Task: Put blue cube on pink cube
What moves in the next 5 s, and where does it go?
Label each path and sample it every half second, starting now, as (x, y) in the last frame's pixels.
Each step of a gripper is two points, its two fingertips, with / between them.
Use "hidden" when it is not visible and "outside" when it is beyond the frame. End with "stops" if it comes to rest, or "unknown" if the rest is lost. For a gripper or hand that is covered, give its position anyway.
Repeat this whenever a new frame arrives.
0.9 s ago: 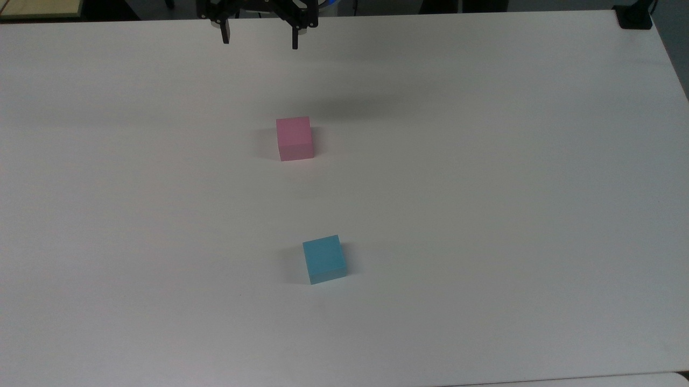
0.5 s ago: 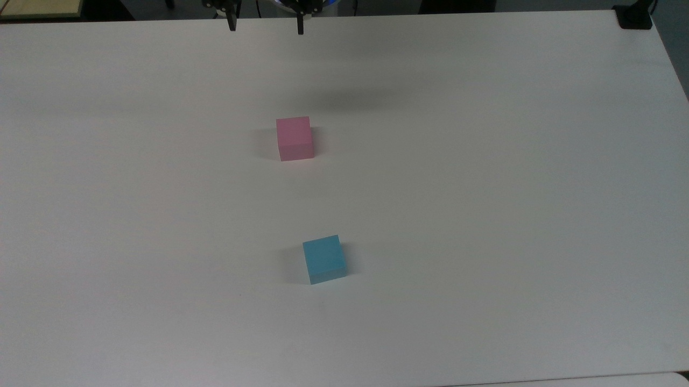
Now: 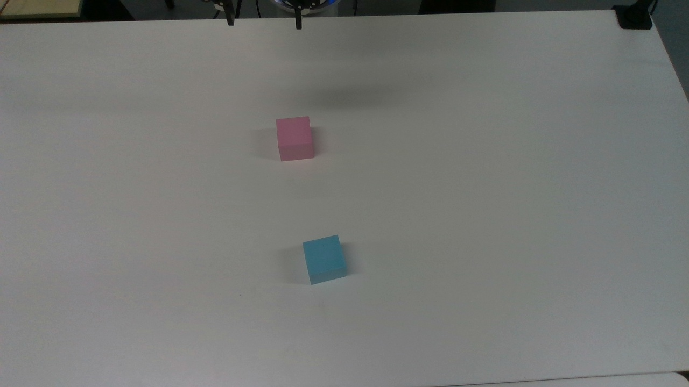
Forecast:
blue cube: (325, 259) (325, 259) (325, 259) (325, 259) (325, 259) (327, 261) (320, 242) (304, 155) (300, 102) (302, 116) (296, 126)
gripper: (232, 25)/(295, 28) (259, 35)/(320, 34) (314, 139)/(375, 136) (328, 222)/(382, 221) (291, 253)/(343, 255) (305, 267)/(353, 268) (296, 260)/(334, 261) (264, 147)/(303, 149) (285, 107)/(319, 107) (289, 131)/(321, 130) (282, 134)/(313, 134)

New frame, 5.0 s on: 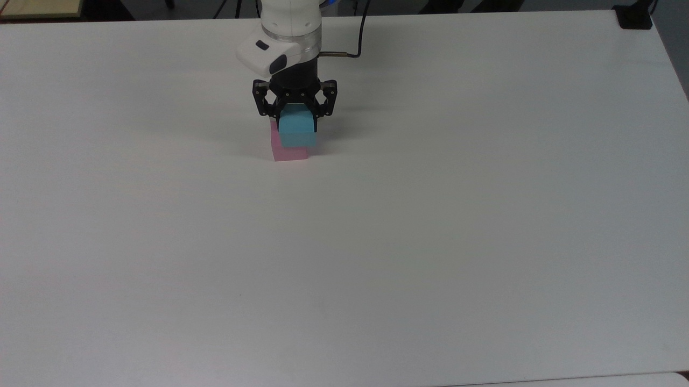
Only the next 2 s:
blue cube: (297, 126) (275, 125) (277, 125) (282, 125) (283, 126)
gripper: (282, 134)/(314, 134) (260, 134)/(292, 135) (262, 134)/(294, 135) (265, 133)/(300, 134) (254, 122)/(303, 124)

